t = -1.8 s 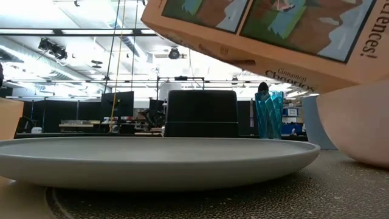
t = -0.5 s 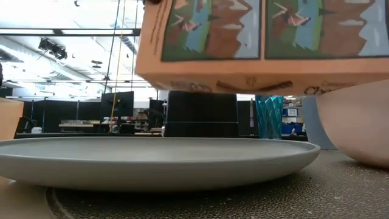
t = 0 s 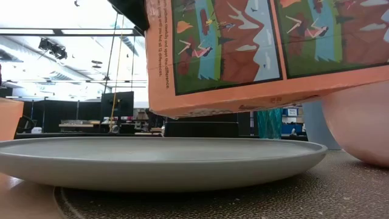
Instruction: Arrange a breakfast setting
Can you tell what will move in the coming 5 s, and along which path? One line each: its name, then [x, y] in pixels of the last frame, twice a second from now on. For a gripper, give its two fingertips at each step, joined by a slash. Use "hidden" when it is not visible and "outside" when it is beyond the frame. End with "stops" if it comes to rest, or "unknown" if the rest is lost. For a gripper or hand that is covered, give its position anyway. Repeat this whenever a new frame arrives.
orange cereal box: [270, 45] [261, 45] [263, 44] [263, 46] [263, 47] [261, 49] [262, 51] [263, 51] [264, 53] [267, 54] [268, 58]
robot's left gripper: [161, 48]/[145, 30] [148, 44]/[131, 26] [157, 32]/[141, 12] [162, 30]/[146, 9] outside outside outside outside outside outside outside

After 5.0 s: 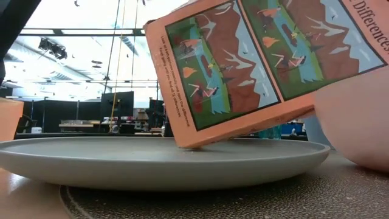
orange cereal box: [268, 58] [258, 18] [231, 22] [192, 27] [152, 50] [133, 68] [121, 78] [108, 82] [91, 84] [84, 86] [81, 88]
robot's left gripper: outside outside outside outside [138, 8]/[138, 8] [121, 42]/[121, 42] [109, 56]/[109, 56] [99, 62]/[99, 62] [85, 62]/[85, 62] [78, 73]/[78, 73] [73, 75]/[74, 75]

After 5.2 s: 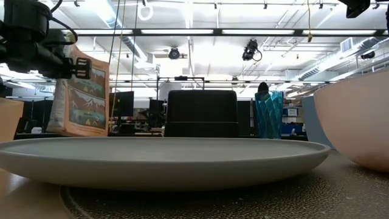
robot's left gripper: [68, 76]/[69, 77] [68, 77]/[69, 77] [68, 80]/[78, 81] [70, 59]/[89, 62] [73, 17]/[92, 19] outside [151, 18]/[155, 12] [154, 27]/[153, 22] [150, 40]/[149, 36] [142, 48]/[141, 44] [137, 60]/[136, 55]
robot's right gripper: outside outside outside outside outside outside outside/[292, 1] [239, 12]/[240, 16] [219, 41]/[221, 44] [208, 68]/[209, 69] [204, 86]/[204, 85]

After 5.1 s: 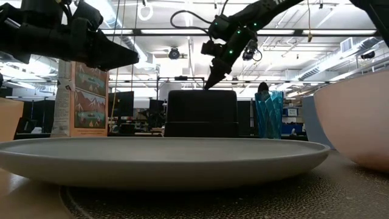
bagel half: hidden hidden hidden hidden [200, 66] [189, 116] [190, 136] [190, 140] [190, 140] [191, 140] [194, 140]
robot's left gripper: [137, 60]/[136, 55] [137, 59]/[136, 55] [138, 58]/[136, 53] [138, 58]/[136, 53] [138, 58]/[136, 53] [137, 59]/[137, 54] [137, 65]/[137, 59] [136, 74]/[135, 67] [136, 73]/[135, 67] [134, 80]/[133, 74] [134, 80]/[133, 73]
robot's right gripper: [204, 87]/[205, 86] [207, 89]/[208, 89] [208, 93]/[208, 92] [206, 88]/[206, 87] [203, 55]/[203, 55] [194, 36]/[192, 39] [200, 84]/[197, 85] [199, 98]/[194, 100] [184, 118]/[176, 114] [206, 138]/[186, 129] [218, 128]/[192, 121]

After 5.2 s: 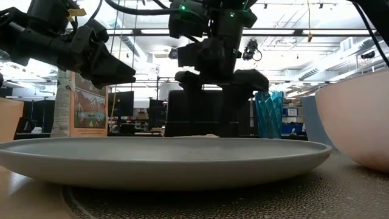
bagel half: [195, 140] [195, 140] [195, 140] [195, 140] [196, 140] [191, 137] [188, 126] [201, 106] [219, 97] [218, 116] [219, 148]
robot's left gripper: [134, 79]/[134, 73] [134, 79]/[134, 73] [134, 80]/[133, 74] [134, 80]/[133, 73] [134, 80]/[133, 73] [133, 79]/[132, 72] [133, 79]/[132, 72] [133, 80]/[132, 73] [137, 66]/[134, 60] [133, 56]/[125, 48] [125, 28]/[111, 12]
robot's right gripper: [220, 128]/[192, 122] [224, 135]/[197, 127] [219, 139]/[191, 129] [219, 143]/[191, 134] [219, 144]/[193, 137] [215, 147]/[195, 140] [212, 134]/[194, 128] [233, 101]/[209, 100] [263, 81]/[227, 85] [261, 96]/[222, 98] [269, 71]/[219, 75]

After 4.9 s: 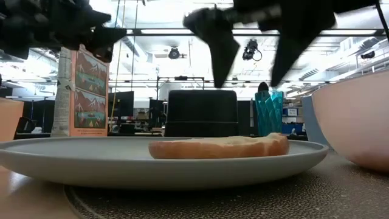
robot's left gripper: [125, 32]/[110, 19] [99, 28]/[81, 8] [36, 33]/[12, 4] outside outside outside outside outside outside outside [33, 4]/[33, 3]
robot's right gripper: [274, 88]/[222, 90] [259, 63]/[236, 64] [237, 15]/[231, 19] [221, 7]/[220, 9] [221, 3]/[223, 5] outside outside outside outside outside [222, 0]/[220, 6]

